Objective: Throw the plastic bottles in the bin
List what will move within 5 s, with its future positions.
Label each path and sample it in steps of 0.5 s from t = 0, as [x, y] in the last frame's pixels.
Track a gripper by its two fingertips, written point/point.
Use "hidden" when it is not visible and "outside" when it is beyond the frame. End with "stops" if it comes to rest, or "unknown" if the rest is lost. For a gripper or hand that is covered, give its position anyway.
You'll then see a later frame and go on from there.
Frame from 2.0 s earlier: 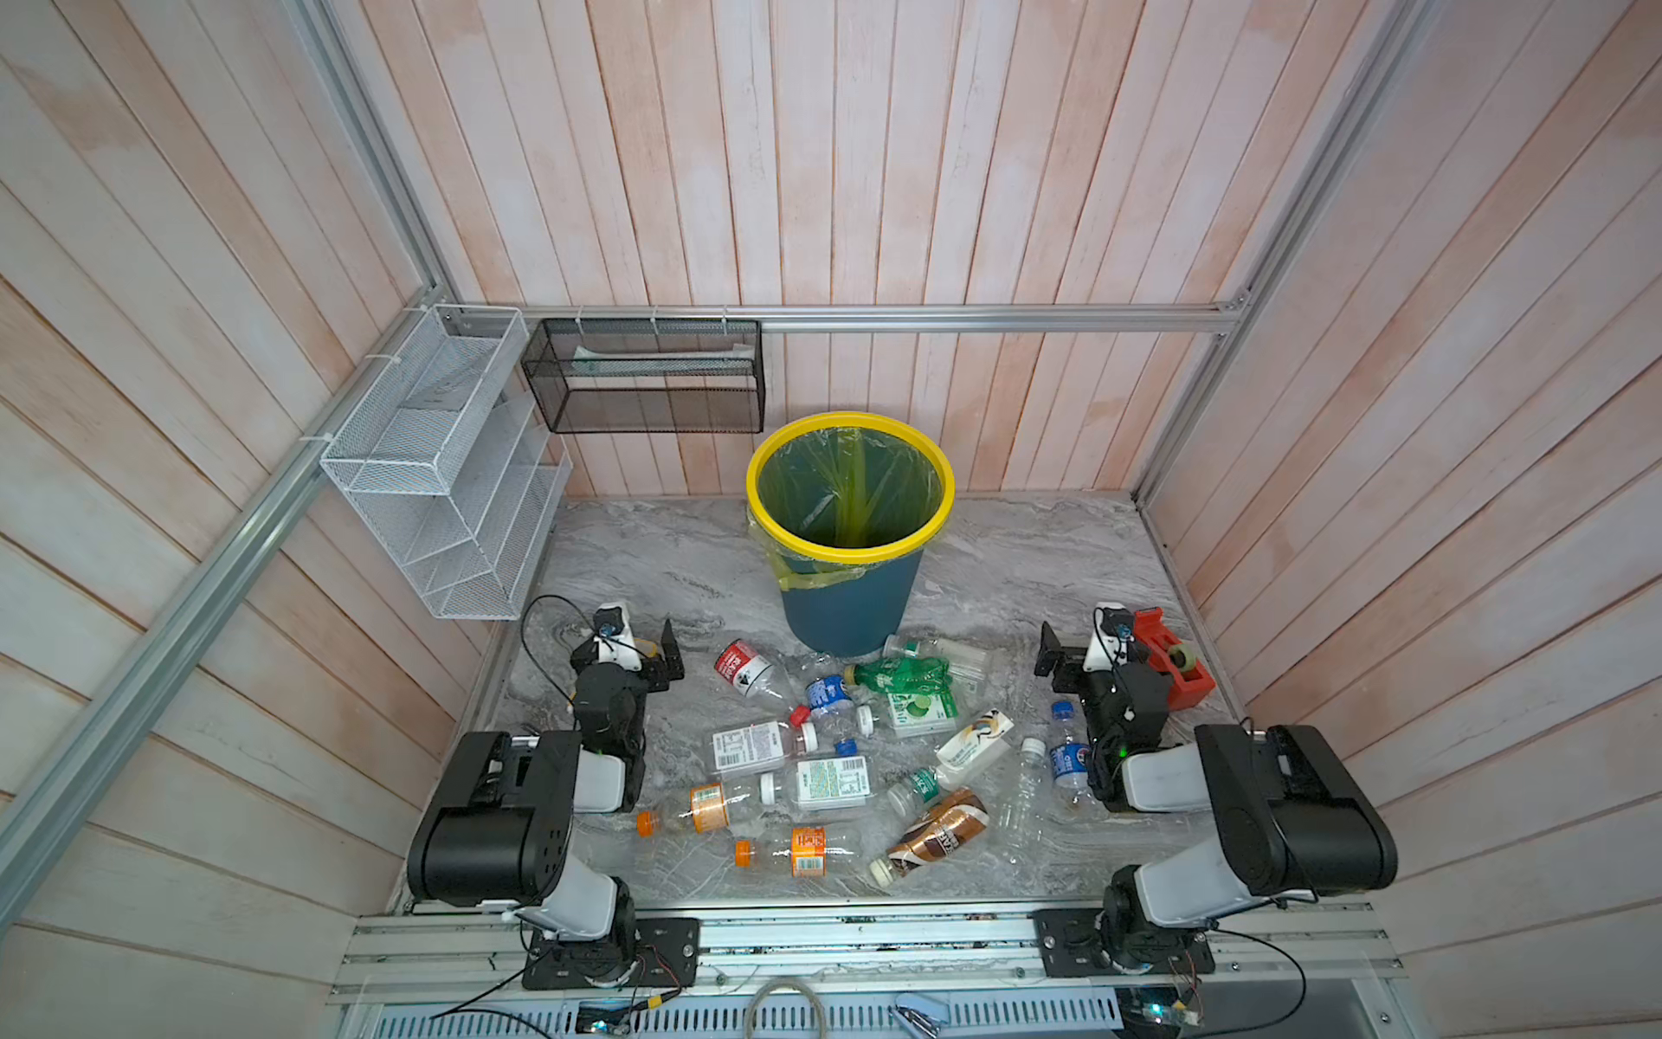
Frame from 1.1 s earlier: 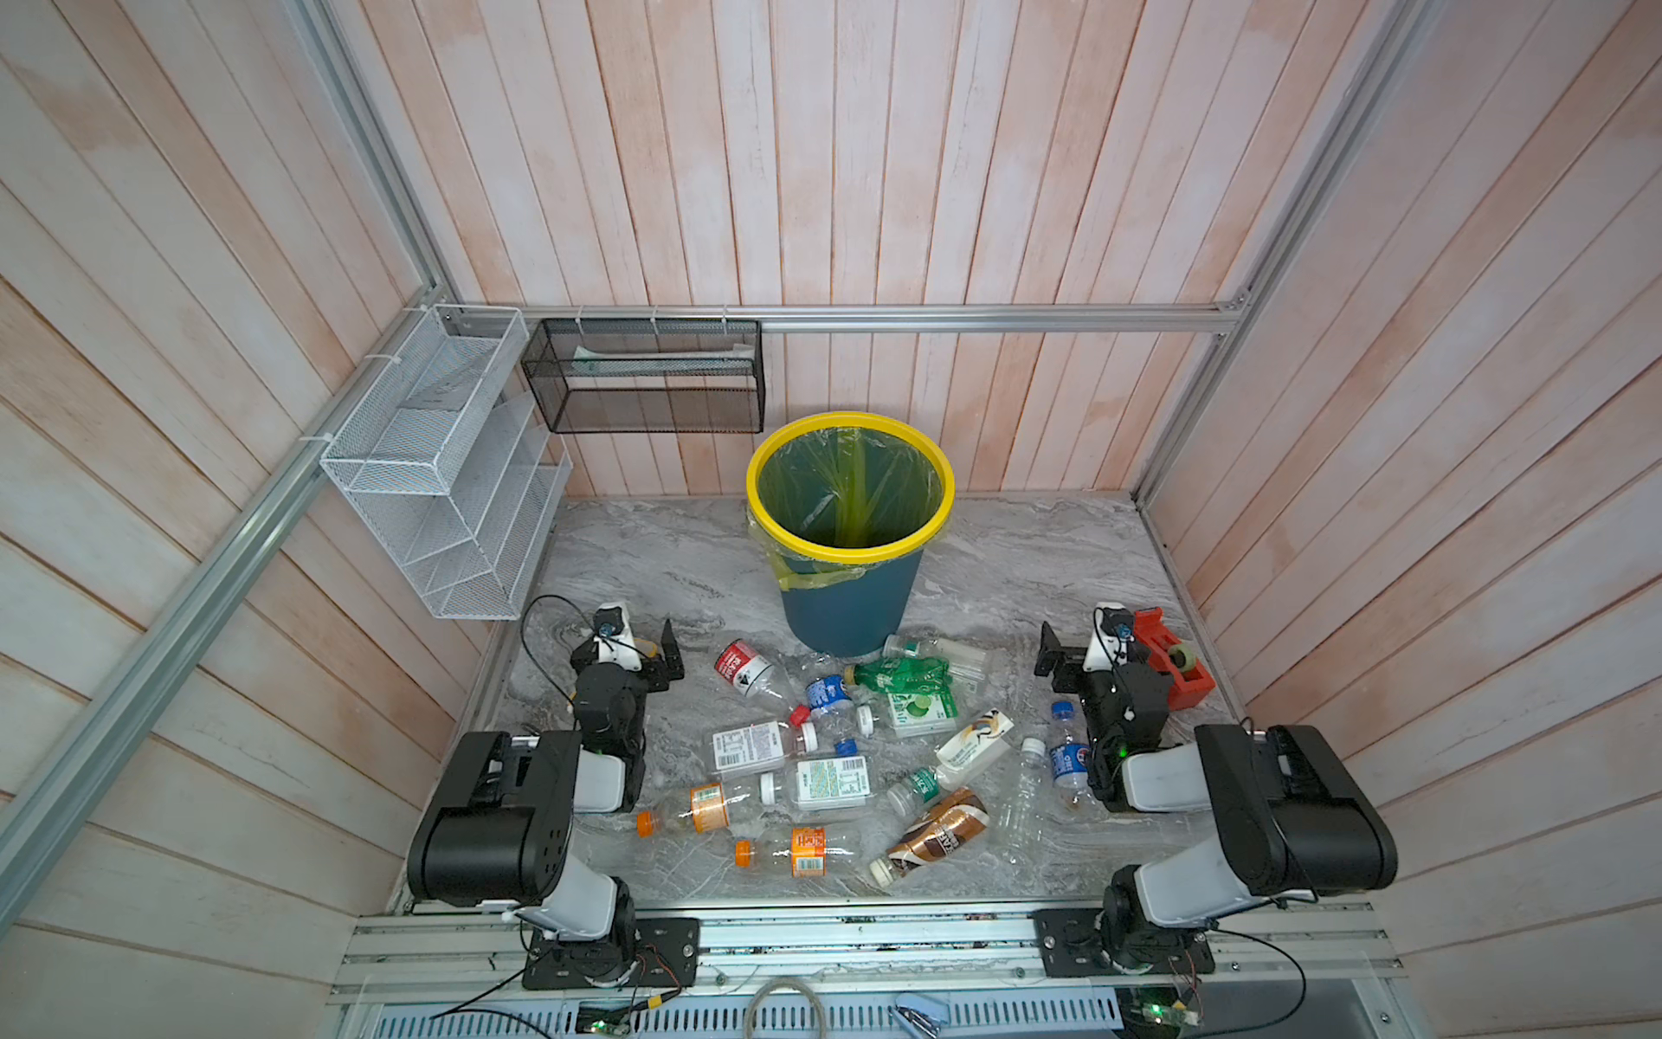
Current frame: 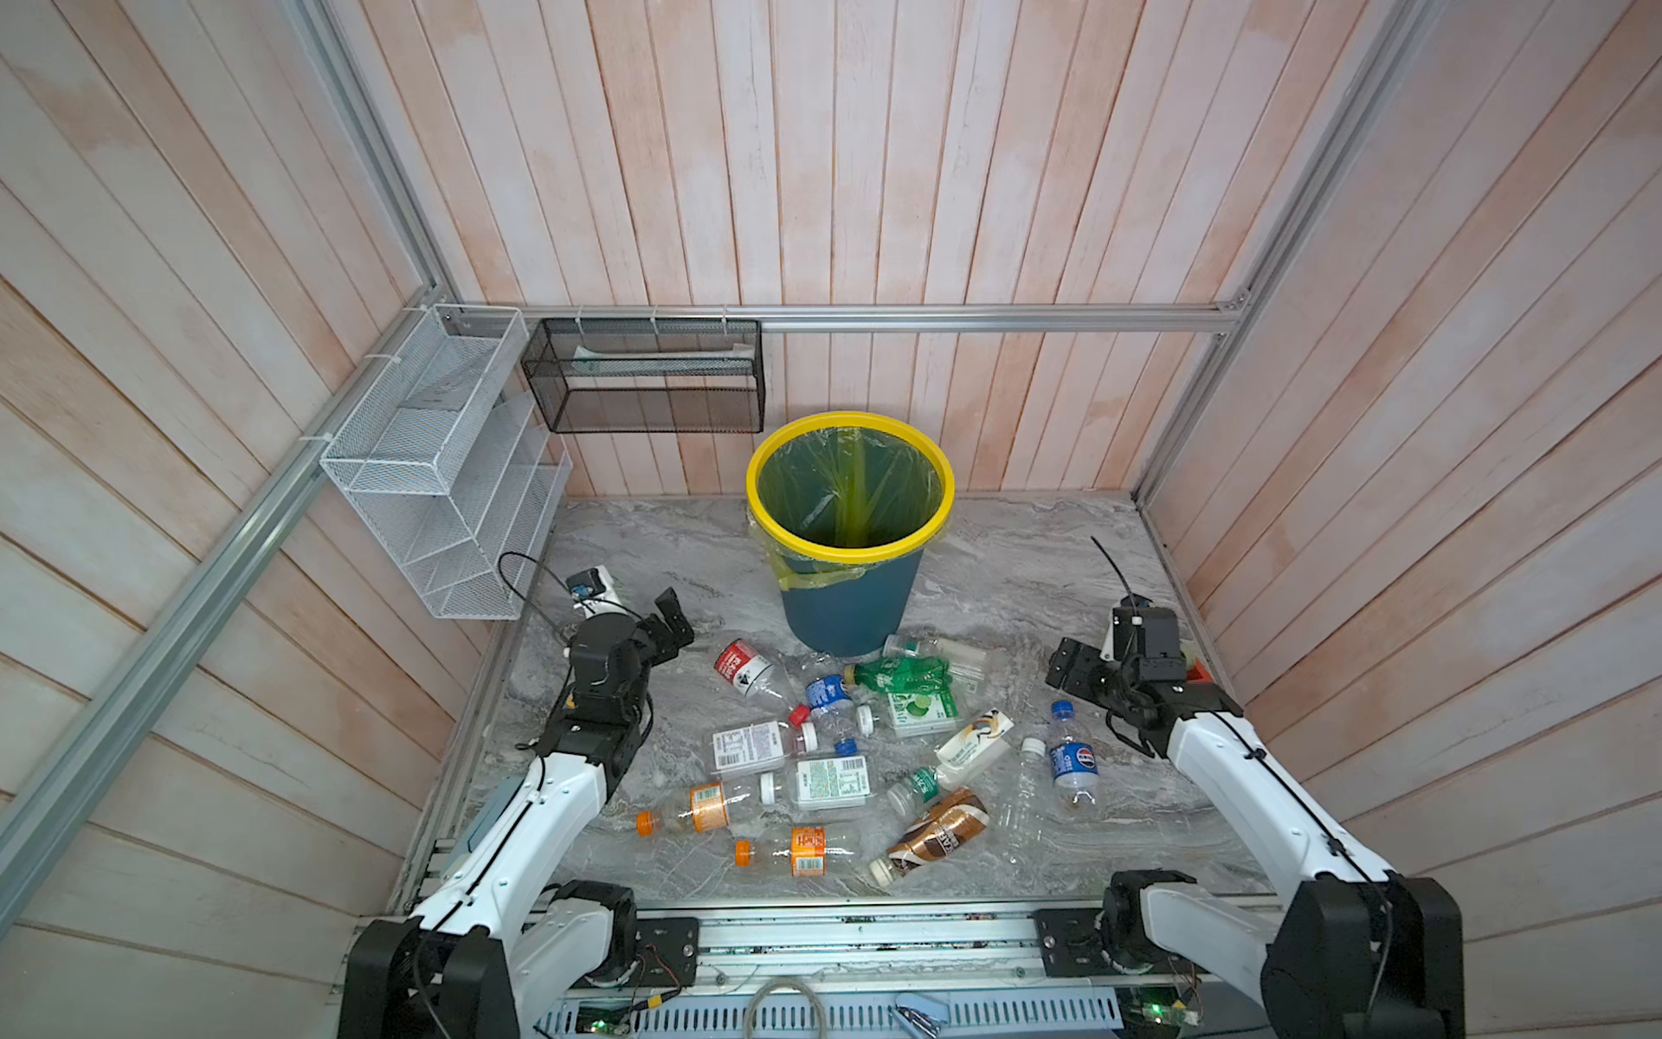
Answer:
blue-label water bottle: [1072, 758] [1072, 764] [1067, 764] [1077, 685] [1096, 475] hidden hidden hidden hidden hidden hidden
red-label bottle with red cap: [761, 681] [761, 681] [761, 681] [761, 681] [761, 681] [761, 681] [761, 681] [761, 681] [759, 680] [747, 670] [701, 620]
robot's left gripper: [610, 617]/[671, 592] [603, 632]/[664, 602] [604, 636]/[664, 606] [605, 642]/[664, 610] [610, 658]/[668, 624] [622, 656]/[680, 624] [677, 664]/[737, 641] [707, 683]/[759, 654] [727, 686]/[769, 656] [735, 671]/[761, 647] [682, 631]/[700, 606]
robot's right gripper: [1053, 660]/[1110, 683] [1046, 724]/[1097, 750] [1058, 726]/[1092, 746] [1077, 668]/[1109, 688] [1049, 407]/[1073, 421] [934, 399]/[985, 413] [1002, 503]/[1054, 521] [1025, 590]/[1081, 615] [1033, 605]/[1090, 632] stops

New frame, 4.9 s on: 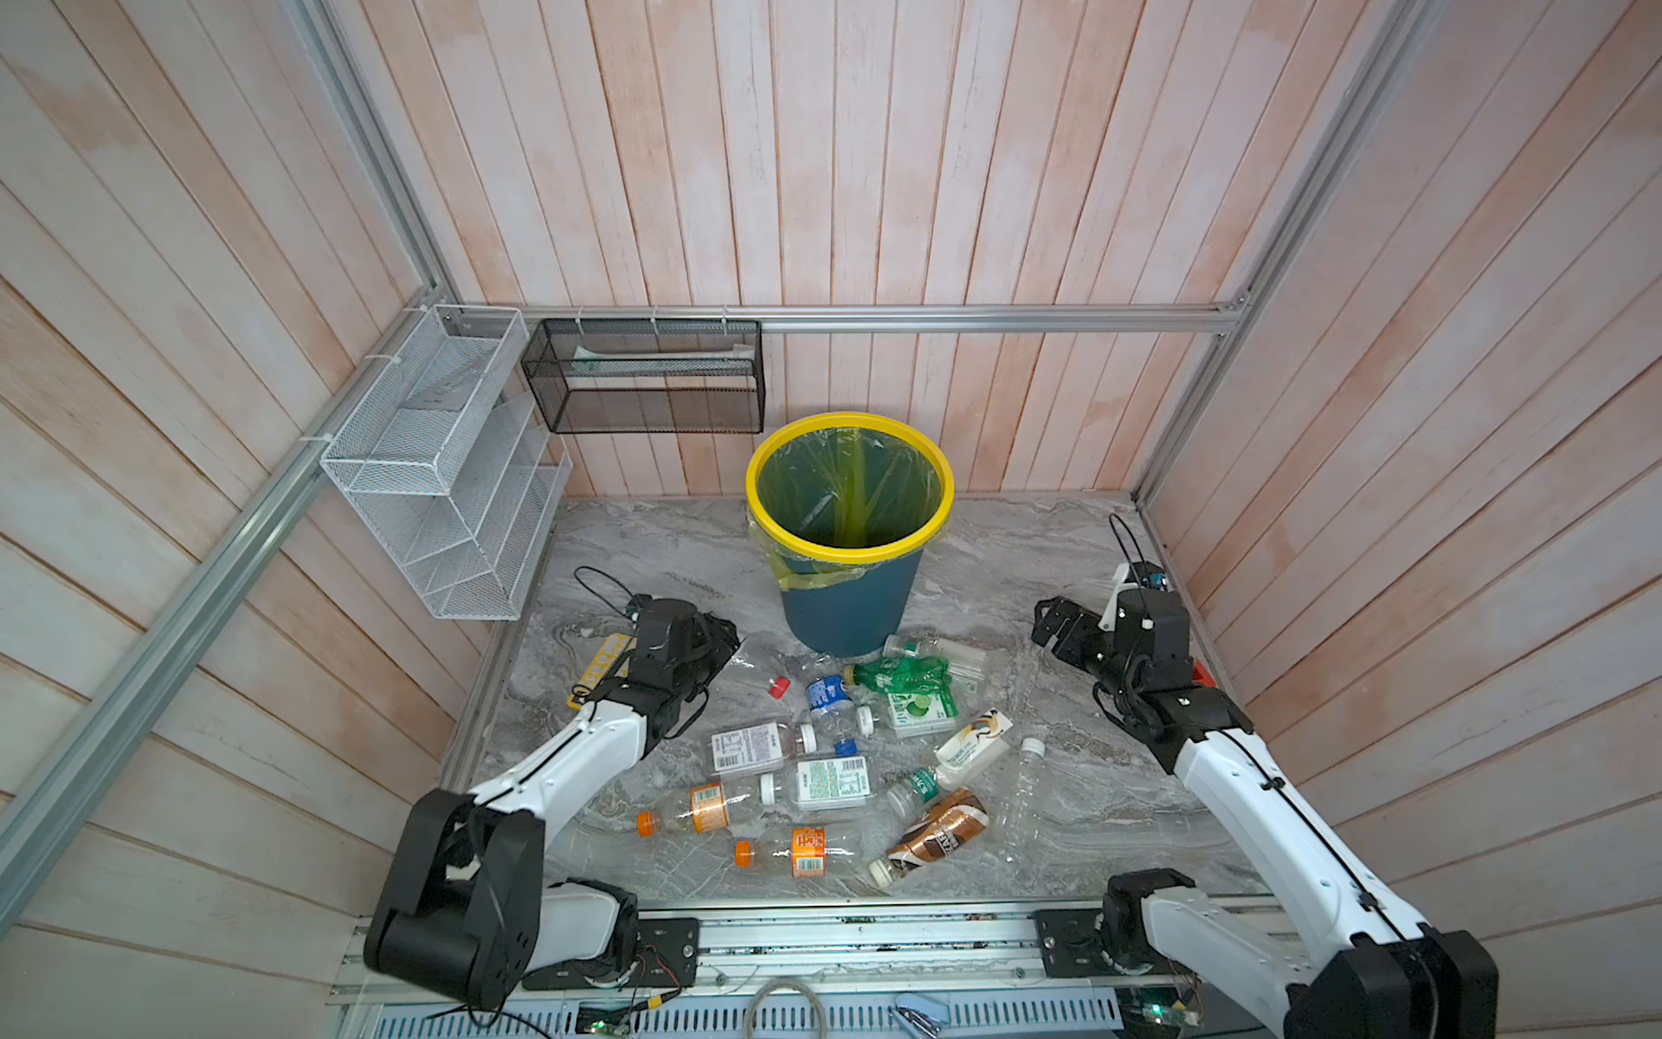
red-label bottle with red cap: [732, 657] [679, 543] [878, 528] hidden hidden hidden hidden hidden hidden hidden hidden
clear bottle with white cap: [1021, 803] [1021, 803] [1021, 803] [1021, 803] [1021, 803] [1022, 803] [1036, 773] [1085, 611] [906, 450] hidden hidden
robot's left gripper: [712, 649]/[732, 625] [613, 485]/[638, 462] [759, 417]/[828, 400] [721, 468]/[795, 459] [711, 533]/[786, 530] [703, 540]/[777, 536] [702, 545]/[777, 540] [662, 587]/[732, 571] [655, 629]/[722, 608] [656, 634]/[724, 615] [810, 668]/[878, 704]
robot's right gripper: [1039, 605]/[1097, 633] [1040, 613]/[1097, 641] [1038, 611]/[1094, 637] [1038, 652]/[1089, 681] [1017, 728]/[1065, 759] [1011, 778]/[1055, 807] [1015, 782]/[1046, 803] [1063, 594]/[1094, 617] [893, 407]/[933, 419] [941, 426]/[995, 438] [1047, 566]/[1102, 592]

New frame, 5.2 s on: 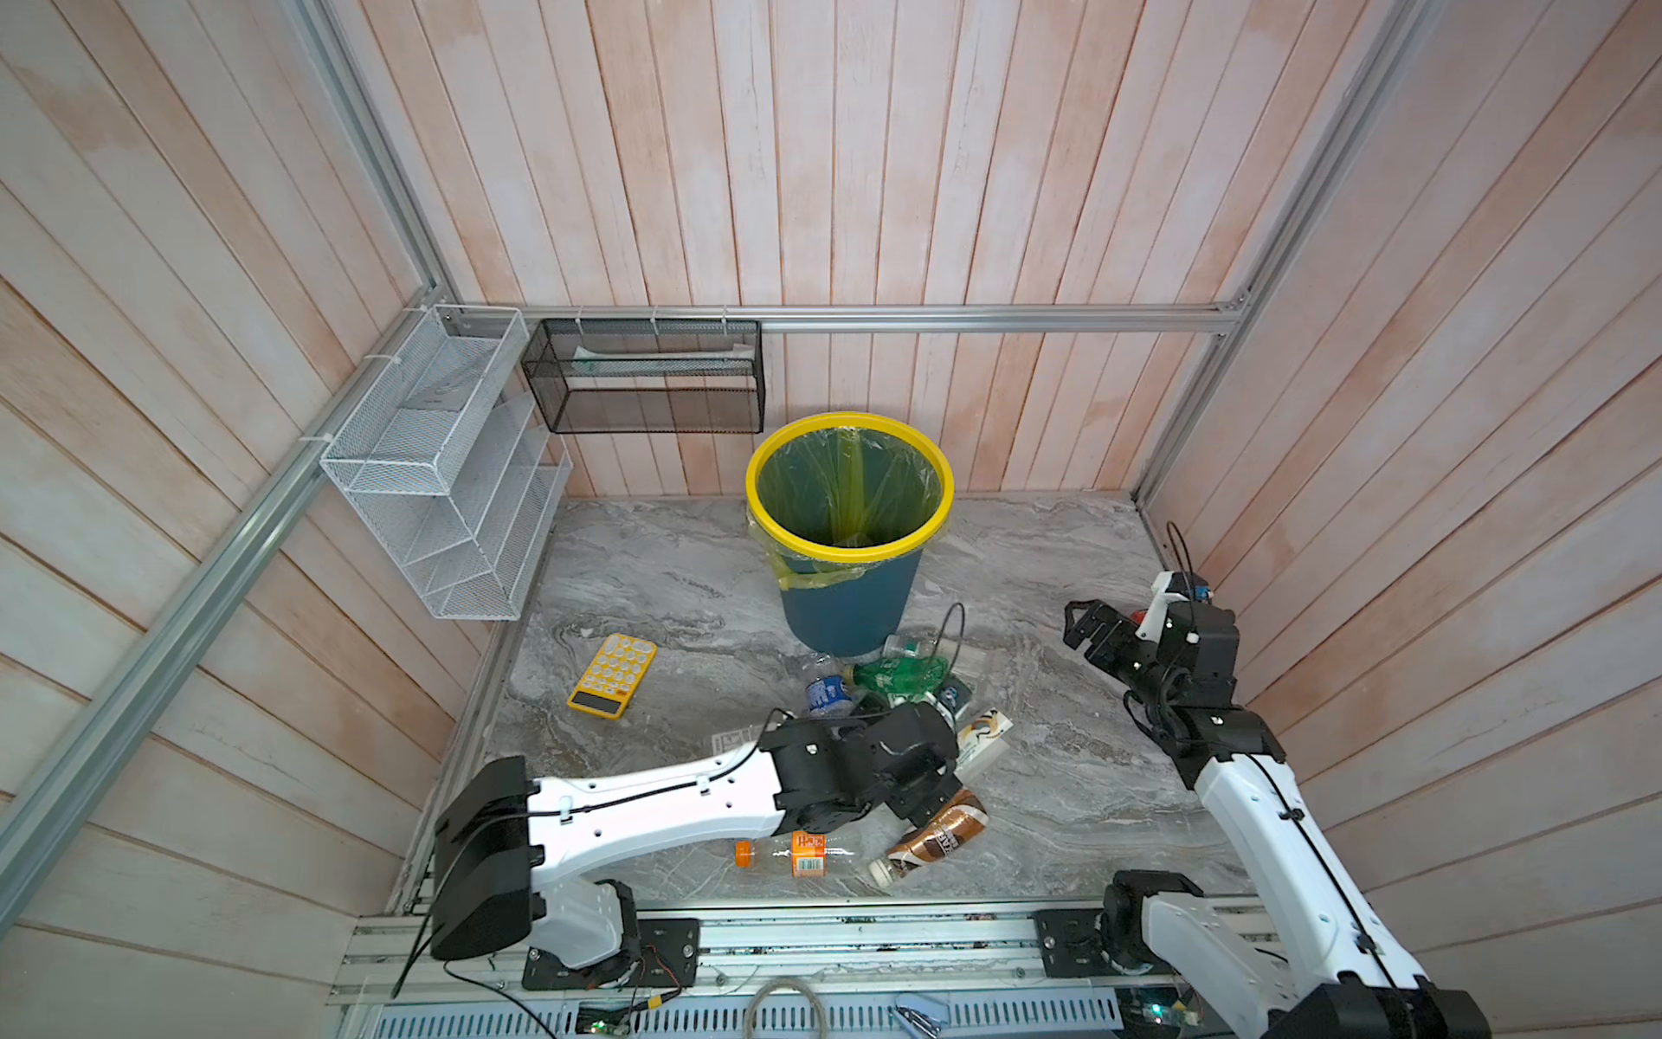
brown coffee bottle: [932, 836] [934, 838] [941, 842] [954, 832] [921, 703] [870, 543] [872, 515] [875, 532] stops
robot's left gripper: [894, 719]/[946, 776] [921, 817]/[948, 869] [920, 831]/[944, 880] [939, 834]/[956, 867] [931, 705]/[958, 731] [843, 472]/[876, 480] [823, 472]/[897, 484] [771, 517]/[848, 529] [695, 557]/[772, 553] [693, 565]/[768, 557] [687, 571]/[763, 563]
robot's right gripper: [1070, 606]/[1123, 638] [1077, 611]/[1128, 646] [1075, 616]/[1126, 651] [1076, 619]/[1127, 654] [1079, 619]/[1130, 655] [1079, 621]/[1128, 655] [1078, 624]/[1130, 656] [1058, 653]/[1102, 689] [986, 715]/[1028, 750] [936, 747]/[983, 775] [953, 738]/[982, 760]

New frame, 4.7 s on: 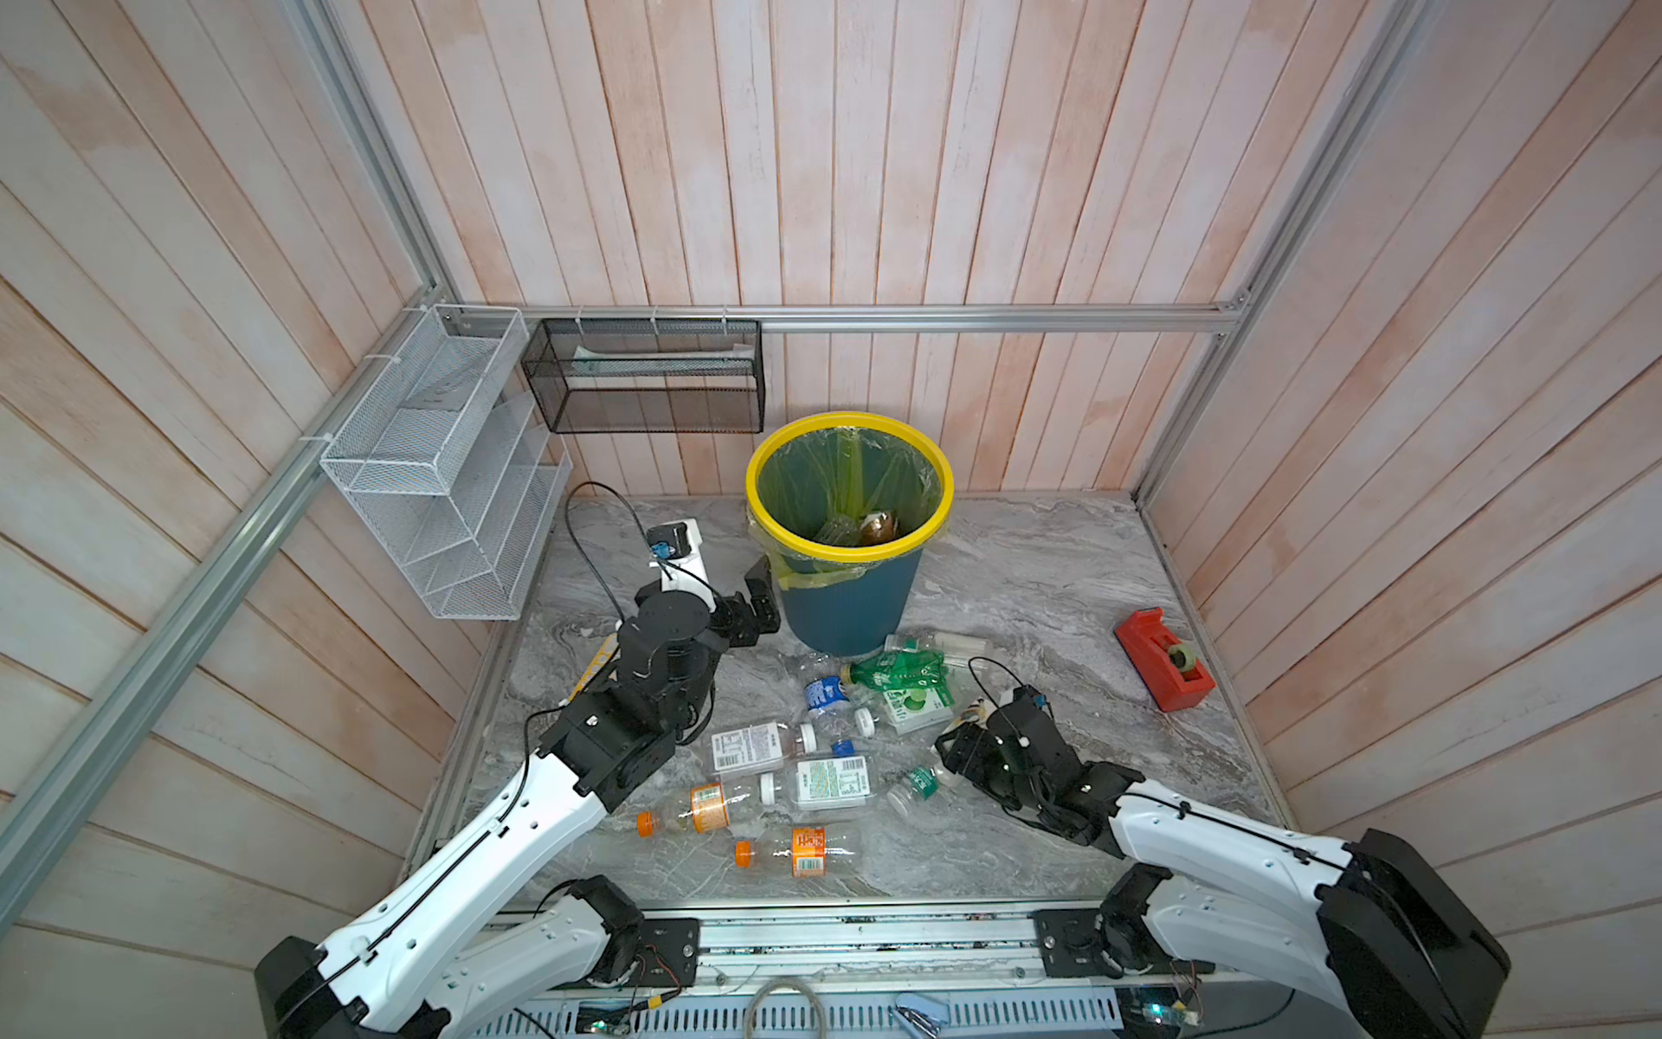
white-label bottle with green neck band: [950, 753] [982, 745] [1057, 683] [1075, 508] [865, 514] [834, 530] stops
orange-label bottle with orange cap: [800, 852] [800, 852] [800, 852] [800, 852] [800, 852] [800, 852] [800, 852] [800, 854] [800, 856] [814, 849] [785, 701]
robot's left gripper: [691, 569]/[766, 561] [687, 572]/[762, 564] [682, 584]/[756, 574] [664, 631]/[736, 617] [668, 652]/[740, 639] [728, 659]/[801, 674] [827, 735]/[864, 806] [818, 802]/[828, 872] [813, 838]/[817, 896] [820, 847]/[823, 886] [823, 680]/[850, 714]
robot's right gripper: [939, 742]/[975, 766] [979, 737]/[1004, 758] [1053, 673]/[1076, 694] [1092, 457]/[1112, 474] [914, 424]/[963, 436] [996, 457]/[1050, 469] [1043, 564]/[1096, 584] [1046, 564]/[1099, 586] [1048, 565]/[1101, 587] [1051, 573]/[1103, 596] [1052, 582]/[1104, 606]

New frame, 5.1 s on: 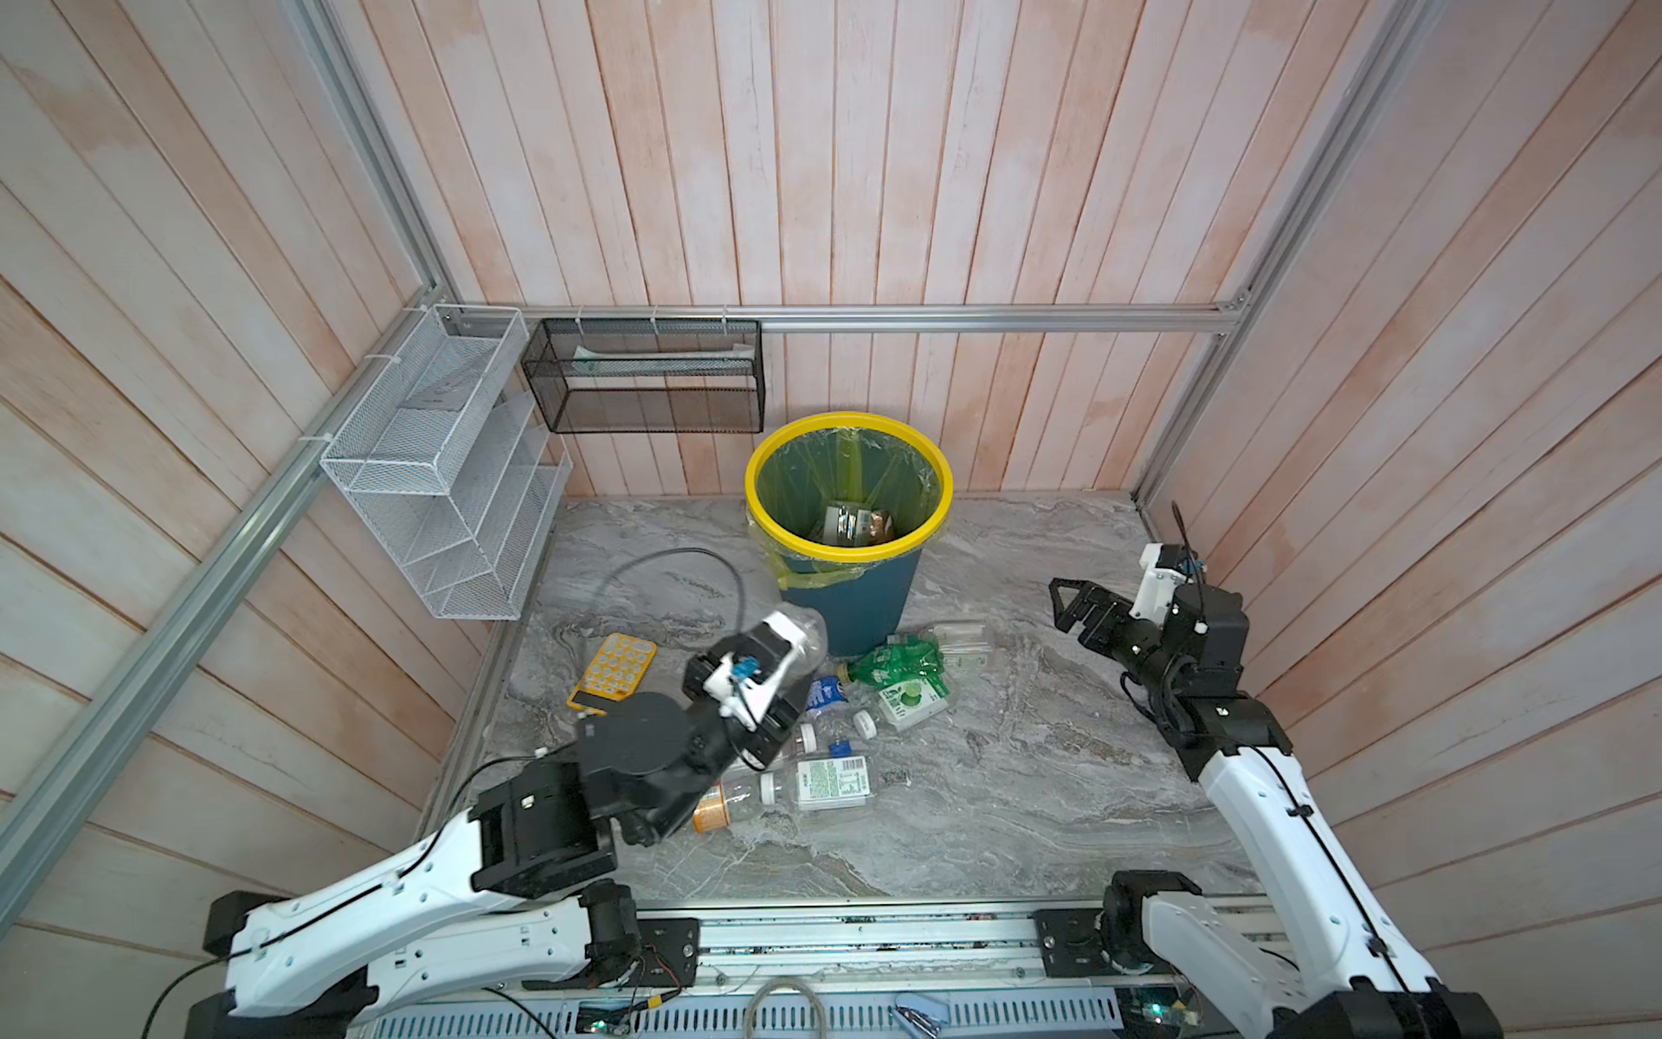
orange-label bottle with orange cap: [776, 665] [795, 436] hidden hidden hidden hidden hidden hidden hidden hidden hidden
square bottle with white-green label: [821, 784] [821, 784] [821, 784] [821, 784] [821, 784] [821, 784] [821, 790] [823, 795] [826, 802] [848, 724] [802, 468]
robot's left gripper: [787, 624]/[824, 655] [783, 405]/[835, 421] [780, 406]/[855, 422] [737, 527]/[810, 544] [818, 671]/[866, 731] [822, 739]/[840, 807] [824, 751]/[836, 817] [834, 771]/[844, 826] [832, 780]/[842, 831] [869, 712]/[888, 758] [788, 455]/[844, 482]
robot's right gripper: [1054, 583]/[1105, 607] [1051, 587]/[1101, 608] [1053, 600]/[1108, 618] [1031, 632]/[1078, 656] [1024, 640]/[1068, 668] [1024, 640]/[1069, 668] [1024, 641]/[1069, 668] [1024, 642]/[1070, 667] [1024, 643]/[1070, 669] [1030, 640]/[1078, 665] [1036, 632]/[1083, 656]

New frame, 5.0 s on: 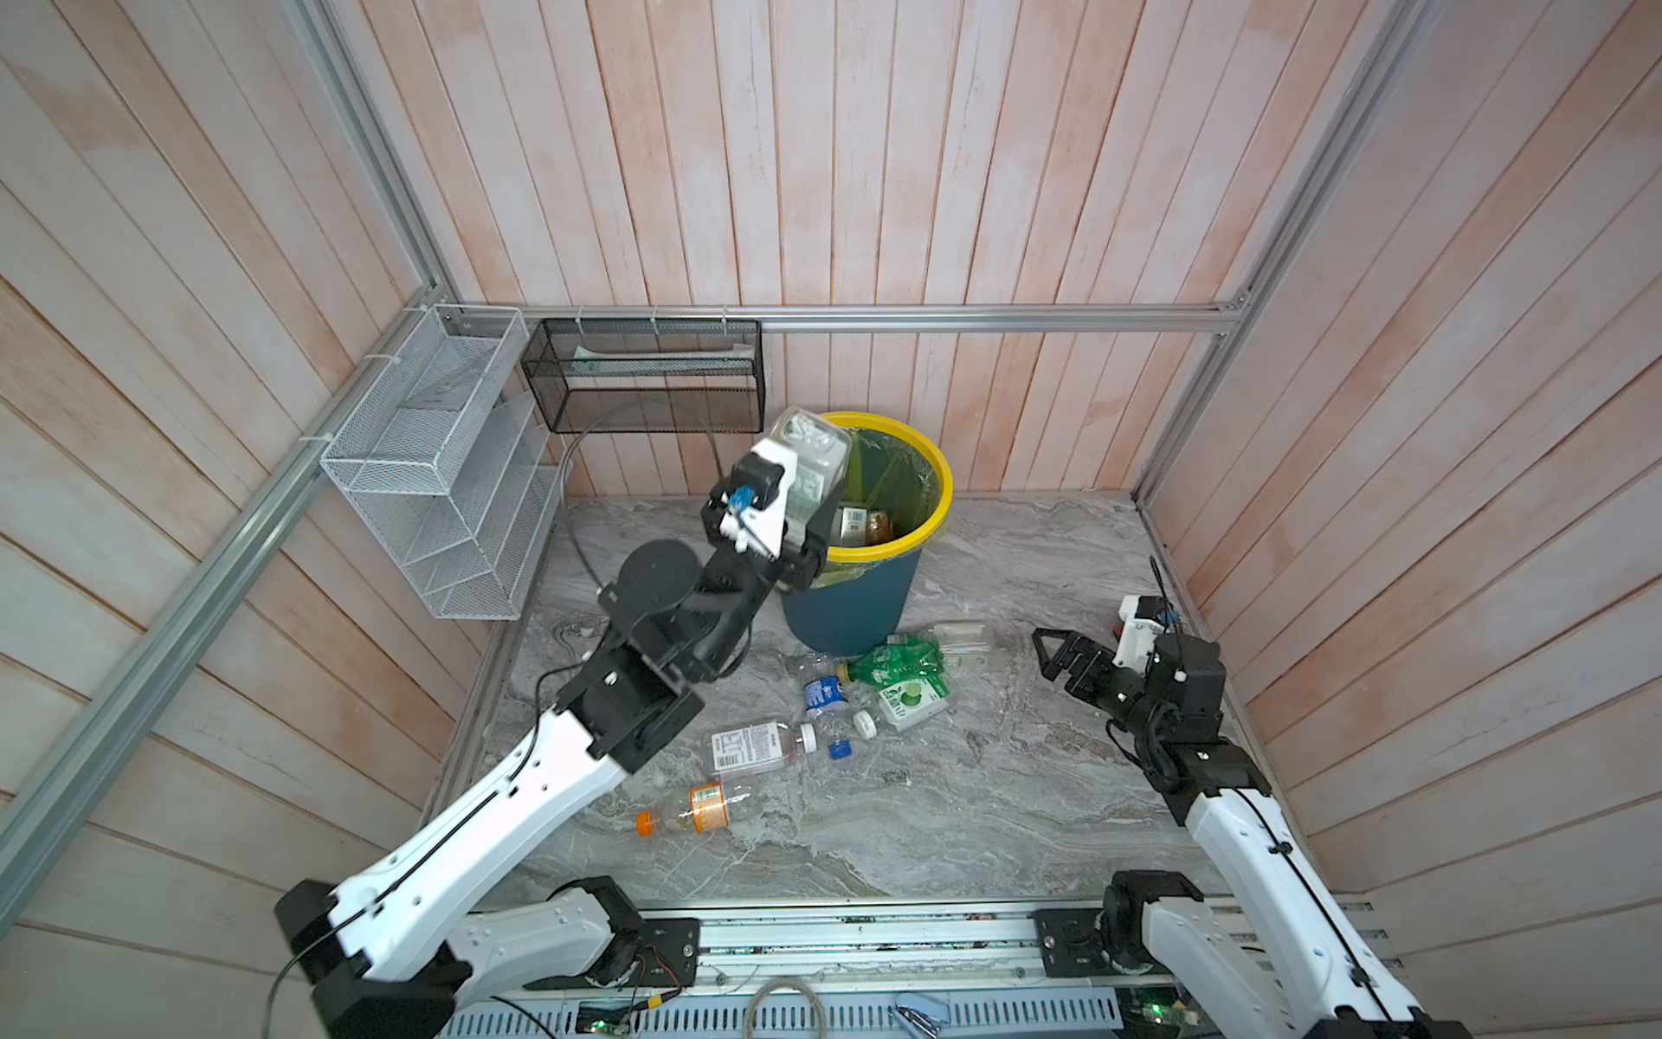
square bottle with white-green label: [802, 468] [854, 525] [878, 535] stops
orange-label bottle with orange cap: [701, 810] [701, 810] [701, 810] [701, 810] [701, 810] hidden hidden [708, 805] [701, 795] [692, 644] [815, 478]
robot's left gripper: [788, 455]/[844, 483] [809, 427]/[884, 445] [751, 490]/[831, 508] [688, 621]/[761, 612] [666, 762]/[713, 704] [675, 843]/[711, 772] [686, 845]/[715, 787] [699, 841]/[720, 786] [699, 830]/[713, 793] [697, 673]/[719, 644] [783, 431]/[838, 412]
robot's right gripper: [1036, 632]/[1083, 656] [1038, 637]/[1086, 659] [1026, 640]/[1072, 662] [989, 651]/[1034, 673] [993, 650]/[1039, 673] [991, 655]/[1038, 678] [991, 656]/[1040, 678] [993, 655]/[1042, 678] [997, 655]/[1046, 677] [1013, 646]/[1061, 672] [1014, 640]/[1060, 665]

